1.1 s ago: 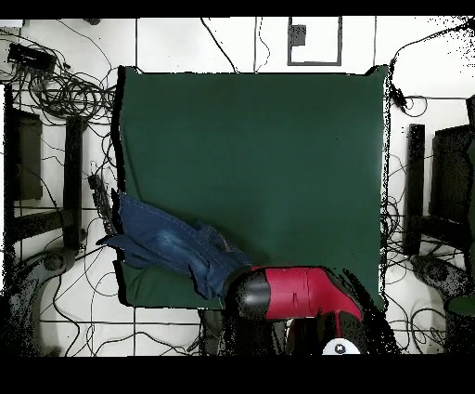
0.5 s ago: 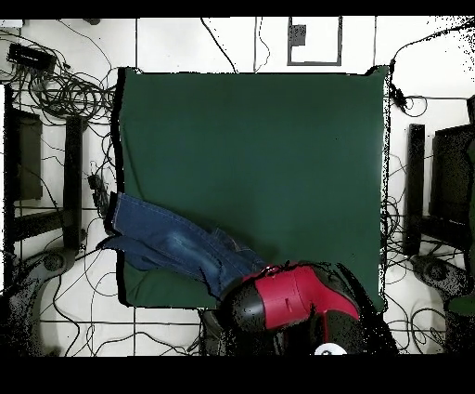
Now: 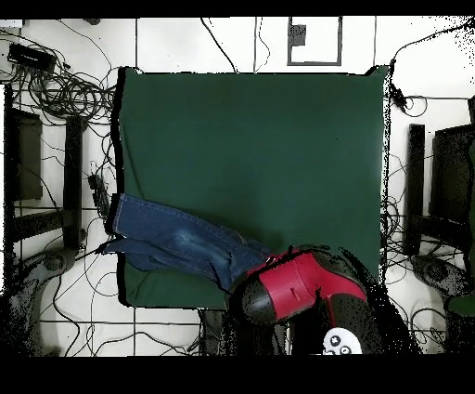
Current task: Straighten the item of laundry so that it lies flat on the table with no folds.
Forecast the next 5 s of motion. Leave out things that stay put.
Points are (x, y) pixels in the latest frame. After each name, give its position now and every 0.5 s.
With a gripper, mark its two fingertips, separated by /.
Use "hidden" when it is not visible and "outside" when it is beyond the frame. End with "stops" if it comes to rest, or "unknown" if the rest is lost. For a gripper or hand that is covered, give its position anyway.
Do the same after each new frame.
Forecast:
blue jeans: (194, 246) (197, 241) (200, 231) (202, 225) (203, 219) (203, 213) (202, 210) (198, 225) (192, 261) (196, 280) (206, 281)
robot gripper: (266, 265)/(271, 270) (273, 247)/(278, 251) (272, 222)/(278, 225) (269, 207)/(275, 209) (266, 200)/(272, 203) (262, 194)/(268, 197) (259, 194)/(265, 196) (246, 243)/(252, 246) outside outside outside

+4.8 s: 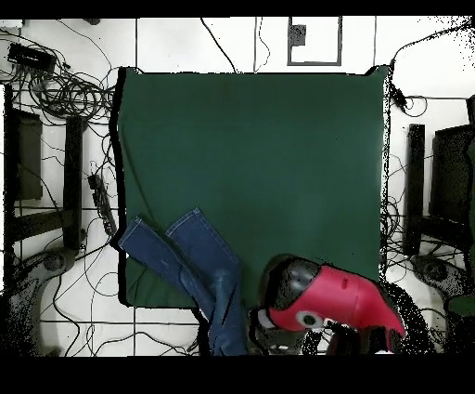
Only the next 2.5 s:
blue jeans: (203, 282) (211, 279) (212, 277) (215, 277) (218, 275) (222, 274)
robot gripper: outside (282, 340)/(284, 346) (284, 329)/(286, 335) (289, 313)/(291, 320) (297, 299)/(298, 305) (306, 282)/(308, 288)

